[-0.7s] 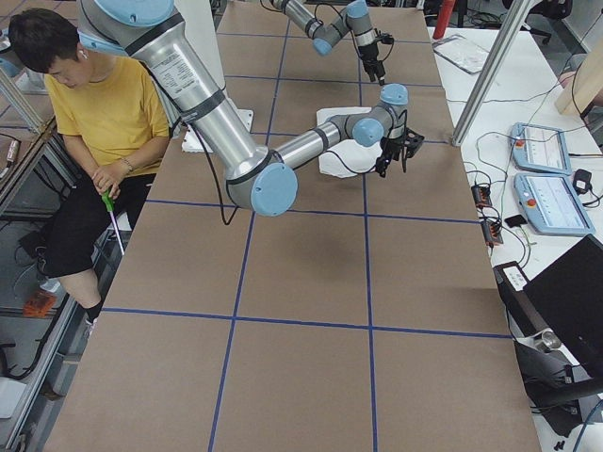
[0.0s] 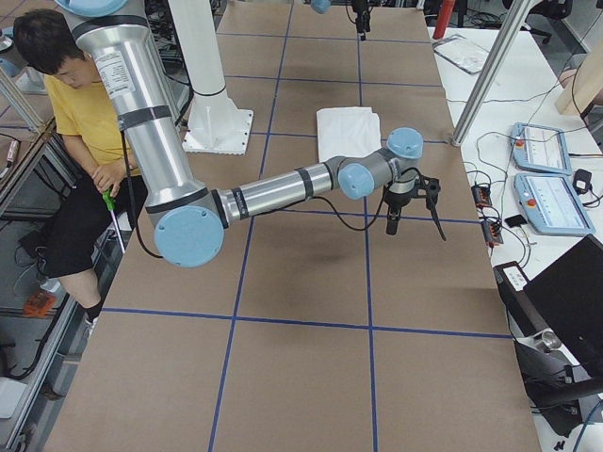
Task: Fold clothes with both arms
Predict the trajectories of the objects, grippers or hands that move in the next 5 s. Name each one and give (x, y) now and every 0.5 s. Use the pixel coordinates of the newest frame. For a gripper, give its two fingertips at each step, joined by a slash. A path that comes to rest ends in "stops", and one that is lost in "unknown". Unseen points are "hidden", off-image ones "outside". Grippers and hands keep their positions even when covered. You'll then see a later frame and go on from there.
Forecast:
robot's left gripper: (369, 35)/(364, 43) outside/(361, 4) outside outside outside outside stops
robot's right gripper: (395, 207)/(391, 230) (372, 264)/(375, 294) (353, 292)/(356, 325) (350, 292)/(352, 325) (343, 287)/(343, 320) (338, 288)/(338, 322) (339, 291)/(339, 324) (344, 286)/(346, 319) (340, 279)/(341, 312) (338, 275)/(339, 308) (338, 271)/(338, 303)

